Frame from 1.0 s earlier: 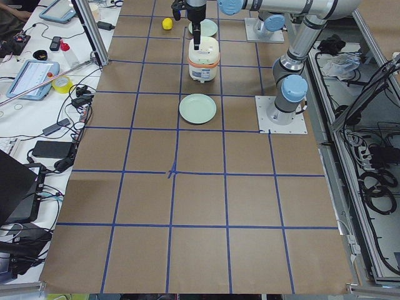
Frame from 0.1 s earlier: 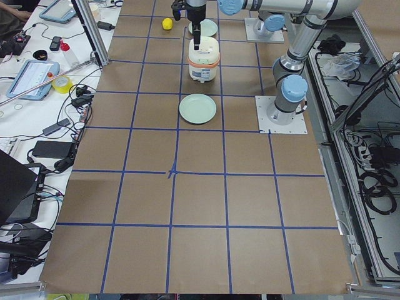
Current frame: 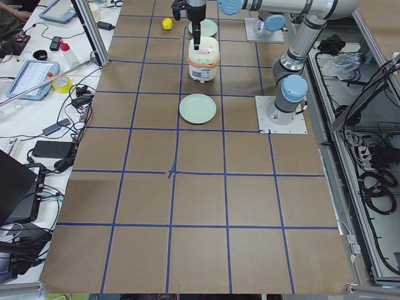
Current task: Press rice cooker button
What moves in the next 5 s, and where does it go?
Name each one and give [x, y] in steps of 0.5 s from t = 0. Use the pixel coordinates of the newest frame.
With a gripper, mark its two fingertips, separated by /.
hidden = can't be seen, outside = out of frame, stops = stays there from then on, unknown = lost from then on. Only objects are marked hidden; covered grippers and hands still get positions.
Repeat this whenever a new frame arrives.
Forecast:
right black gripper: outside outside outside outside [207, 19]/[207, 18] [207, 29]/[207, 28] [206, 32]/[206, 31] [205, 35]/[205, 34] stops

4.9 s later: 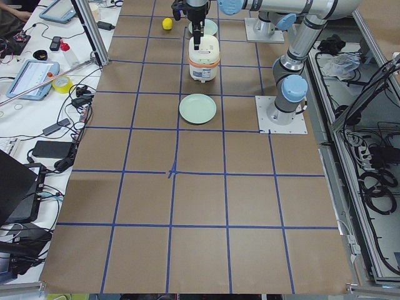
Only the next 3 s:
white rice cooker lid: [204, 47] [204, 45] [205, 42] stops

